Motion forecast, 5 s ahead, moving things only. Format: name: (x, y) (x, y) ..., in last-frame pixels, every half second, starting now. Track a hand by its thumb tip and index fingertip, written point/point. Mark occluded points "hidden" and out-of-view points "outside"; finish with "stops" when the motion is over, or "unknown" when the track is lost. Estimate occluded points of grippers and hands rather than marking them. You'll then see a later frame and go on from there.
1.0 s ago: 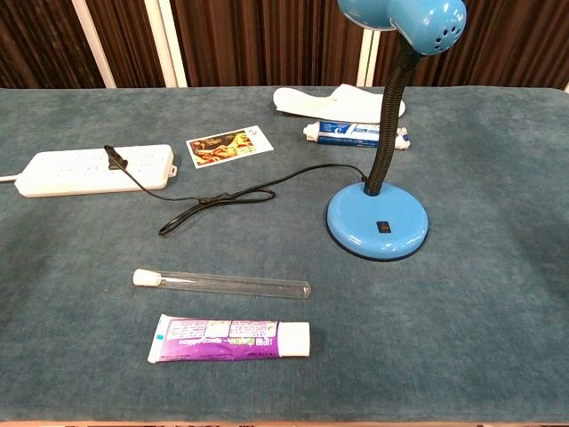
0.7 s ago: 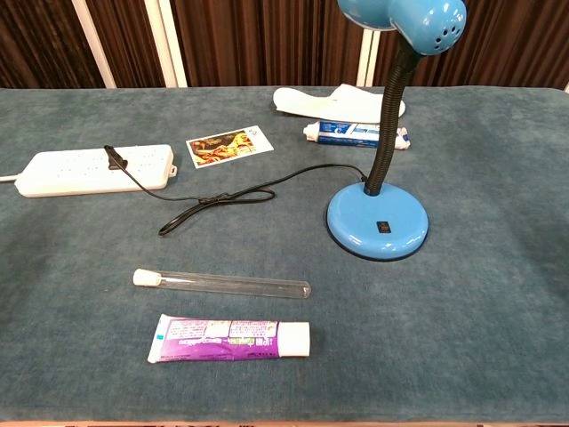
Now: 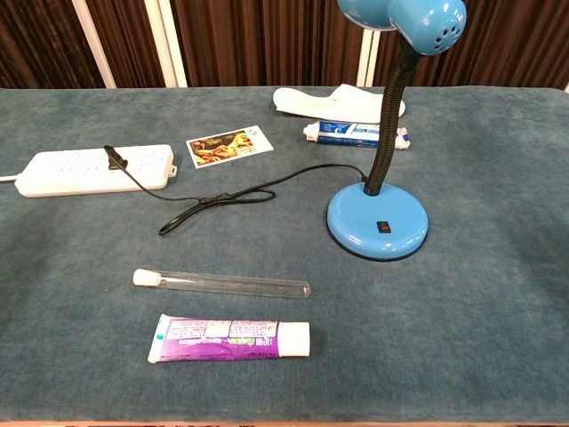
five-fingered robot hand: outside (567, 267)/(545, 157) (503, 297)/(442, 189) (454, 308)/(397, 211) (441, 314)/(384, 221) (439, 320)/(380, 227) (437, 320)/(380, 229) (437, 319)/(380, 231) (437, 325)/(380, 230) (510, 268)/(455, 173) outside

